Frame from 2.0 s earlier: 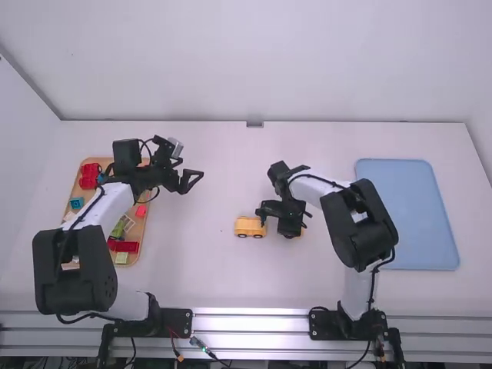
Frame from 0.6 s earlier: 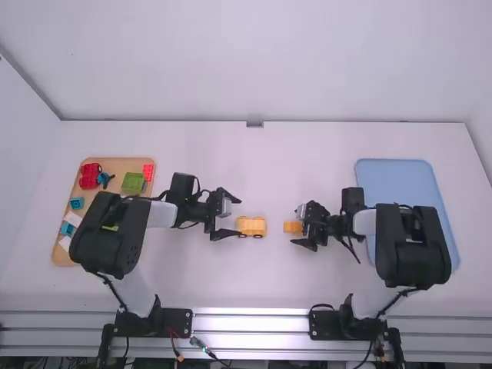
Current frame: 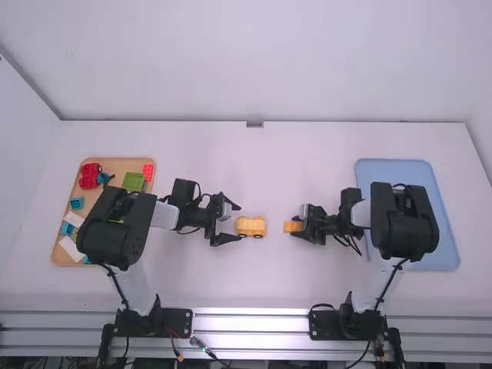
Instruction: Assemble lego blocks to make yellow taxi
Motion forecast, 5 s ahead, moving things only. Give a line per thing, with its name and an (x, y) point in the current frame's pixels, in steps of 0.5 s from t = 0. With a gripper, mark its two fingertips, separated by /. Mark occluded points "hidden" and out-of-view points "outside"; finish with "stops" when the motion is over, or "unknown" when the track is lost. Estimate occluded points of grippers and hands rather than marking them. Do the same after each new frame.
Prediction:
yellow lego roof brick: (294, 227) (290, 223) (277, 219) (262, 220) (255, 220) (256, 219) (255, 221) (252, 222) stops
robot's left gripper: (241, 209)/(241, 238) (244, 210)/(244, 239) (249, 213)/(249, 242) (251, 215)/(251, 238) (251, 217)/(251, 235) stops
robot's right gripper: (291, 232)/(292, 220) (292, 228)/(292, 221) (274, 221)/(274, 213) (261, 226)/(260, 218) (255, 223)/(255, 216) (253, 222)/(253, 215) (253, 225)/(253, 217) (250, 227)/(250, 219) stops

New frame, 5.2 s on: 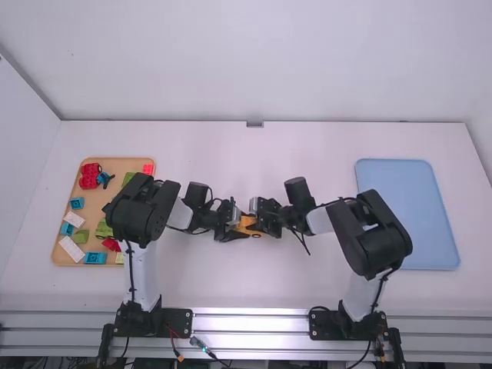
yellow lego car base with wheels: (249, 227) (249, 227) (250, 227) (251, 227) (251, 227) (251, 226) (250, 225) (249, 223) (264, 213) (330, 182) (371, 198)
yellow lego roof brick: (250, 221) (250, 221) (250, 221) (251, 221) (252, 221) (252, 221) (251, 220) (250, 219) (264, 209) (331, 177) (373, 194)
robot's left gripper: (250, 218)/(249, 235) (250, 218)/(249, 235) (250, 218)/(249, 235) (251, 219)/(250, 235) (251, 219)/(250, 235) (251, 217)/(250, 238) (247, 210)/(249, 237) (226, 190)/(233, 219) (210, 184)/(219, 211) (210, 181)/(219, 209) (209, 175)/(220, 202)
robot's right gripper: (247, 227)/(248, 219) (246, 226)/(247, 218) (247, 226)/(248, 217) (248, 229)/(249, 218) (249, 227)/(250, 216) (264, 232)/(268, 204) (261, 232)/(266, 203) (249, 235)/(252, 210) (255, 223)/(259, 209) (339, 183)/(355, 175) (389, 207)/(407, 209)

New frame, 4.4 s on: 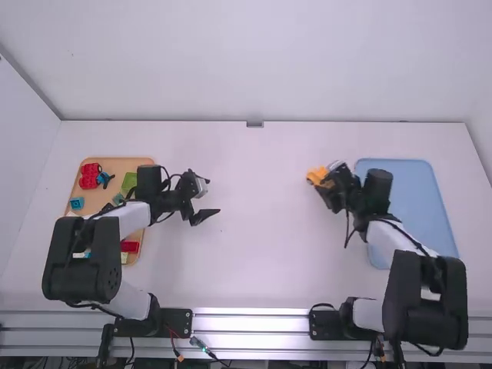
yellow lego car base with wheels: (321, 178) (362, 195) (395, 208) (394, 211) hidden hidden hidden hidden (394, 211) stops
yellow lego roof brick: (322, 174) (364, 190) (398, 205) (397, 208) hidden hidden hidden hidden (397, 208) stops
robot's left gripper: (210, 182)/(219, 210) (210, 176)/(220, 204) (206, 174)/(219, 199) (190, 166)/(212, 182) (164, 184)/(197, 197) (140, 190)/(169, 193) (147, 203)/(163, 204) (156, 211)/(161, 211) stops
robot's right gripper: (319, 185)/(333, 175) (390, 201)/(409, 203) (382, 201)/(412, 207) (373, 177)/(407, 180) (303, 185)/(333, 174) (323, 174)/(351, 170) (345, 174)/(364, 174) (354, 182)/(361, 182) (351, 208)/(351, 208) (349, 216)/(349, 216) (353, 212)/(353, 212)

